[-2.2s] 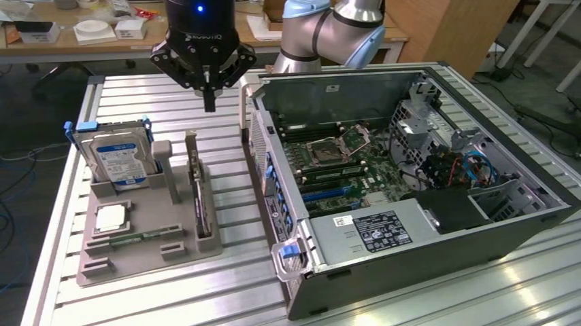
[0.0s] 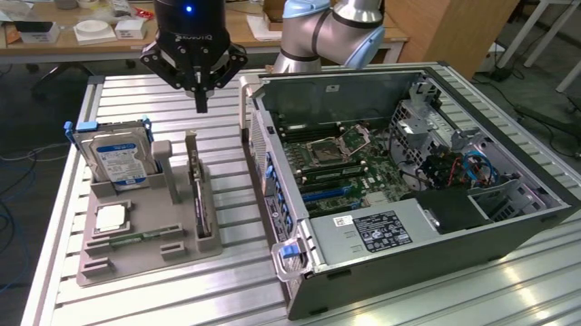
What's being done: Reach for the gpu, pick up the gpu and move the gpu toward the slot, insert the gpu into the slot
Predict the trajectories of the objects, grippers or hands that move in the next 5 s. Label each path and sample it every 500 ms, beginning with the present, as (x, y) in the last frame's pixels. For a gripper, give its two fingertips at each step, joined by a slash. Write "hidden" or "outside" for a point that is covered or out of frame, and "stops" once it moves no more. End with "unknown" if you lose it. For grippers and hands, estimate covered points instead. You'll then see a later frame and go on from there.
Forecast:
gripper: (202, 113)/(202, 113) (200, 113)/(200, 113) (198, 113)/(198, 113) (196, 113)/(196, 113) (194, 114)/(194, 114) (194, 114)/(194, 114) (194, 114)/(194, 114) (194, 114)/(194, 114) (201, 114)/(187, 114) stops

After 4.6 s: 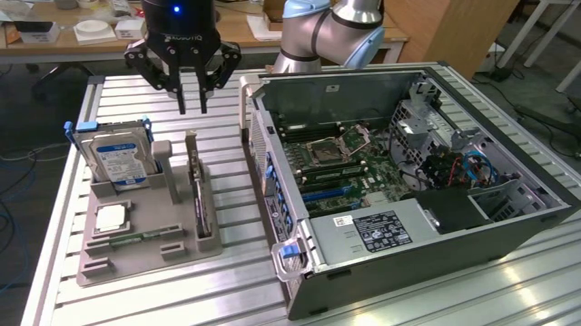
gripper: (203, 113)/(184, 114) (202, 114)/(183, 115) (202, 116)/(183, 117) (201, 118)/(183, 119) (201, 119)/(182, 121) (201, 122)/(183, 124) (202, 126)/(184, 128) (203, 130)/(184, 132) (203, 134)/(185, 136) (204, 137)/(186, 139) (204, 139)/(186, 141)

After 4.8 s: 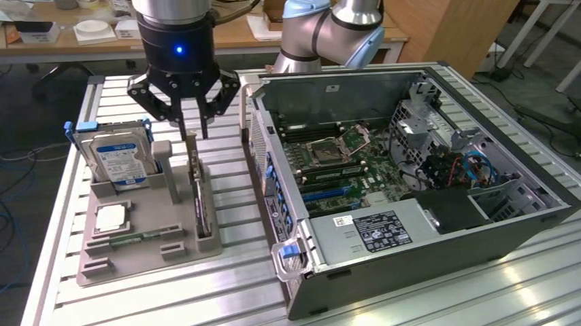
gripper: (204, 138)/(186, 140) (204, 140)/(186, 142) (205, 145)/(186, 147) (209, 147)/(182, 150) (208, 152)/(180, 155) (208, 158)/(181, 161) (208, 161)/(181, 164) (206, 164)/(179, 168) (206, 169)/(180, 173) (208, 174)/(182, 178) (208, 176)/(183, 180)

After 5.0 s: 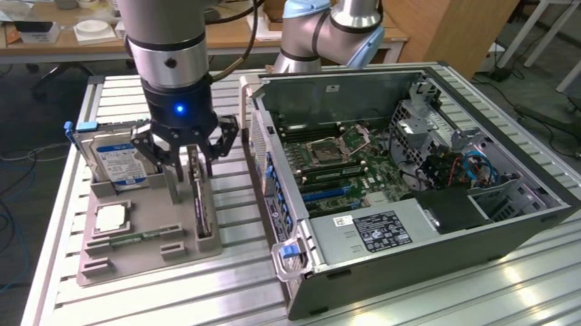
gripper: (208, 176)/(183, 180) (209, 179)/(184, 183) (210, 181)/(184, 185) (210, 183)/(185, 187) (210, 186)/(185, 190) (210, 190)/(185, 194) (210, 193)/(186, 197) (210, 196)/(187, 200) (211, 198)/(187, 203) stops

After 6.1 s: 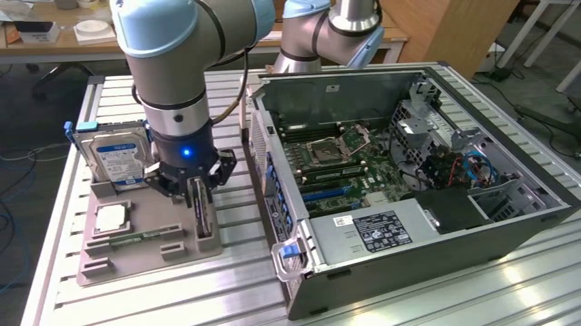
graphics card: (199, 189) (199, 189) (199, 189) (199, 189) (199, 189) (199, 189) (198, 188) (198, 186) (197, 181) (195, 174) (194, 167)
gripper: (210, 201)/(189, 206) (208, 202)/(191, 206) (206, 202)/(193, 205) (205, 203)/(194, 205) (205, 203)/(195, 205) (205, 203)/(195, 205) (205, 203)/(195, 205) (204, 198)/(194, 200) (203, 193)/(192, 195) (202, 186)/(191, 188) (200, 178)/(189, 180)

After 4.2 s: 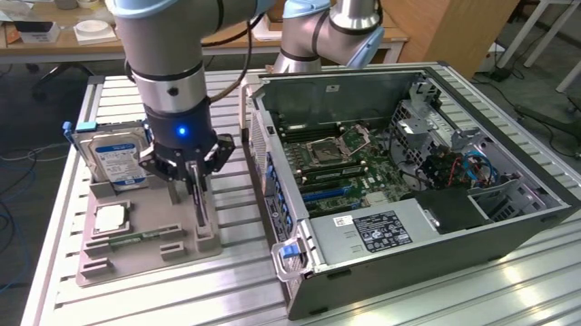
graphics card: (196, 178) (195, 171) (193, 164) (192, 157) (190, 149) (189, 141) (187, 133) (186, 127) (185, 124) stops
gripper: (203, 191)/(192, 193) (201, 183)/(190, 185) (200, 175)/(189, 177) (198, 166)/(187, 168) (197, 159)/(185, 161) (196, 150)/(183, 152) (194, 137)/(181, 140) (192, 127)/(179, 129) stops

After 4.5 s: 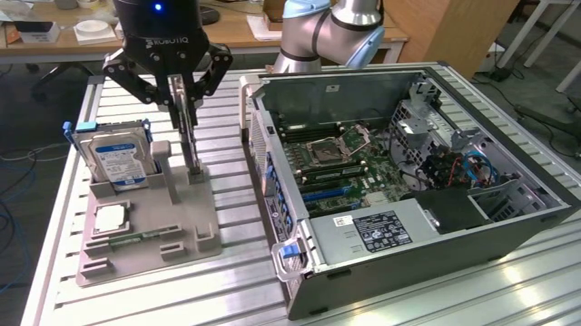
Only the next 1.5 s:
graphics card: (185, 124) (189, 122) (193, 121) (197, 119)

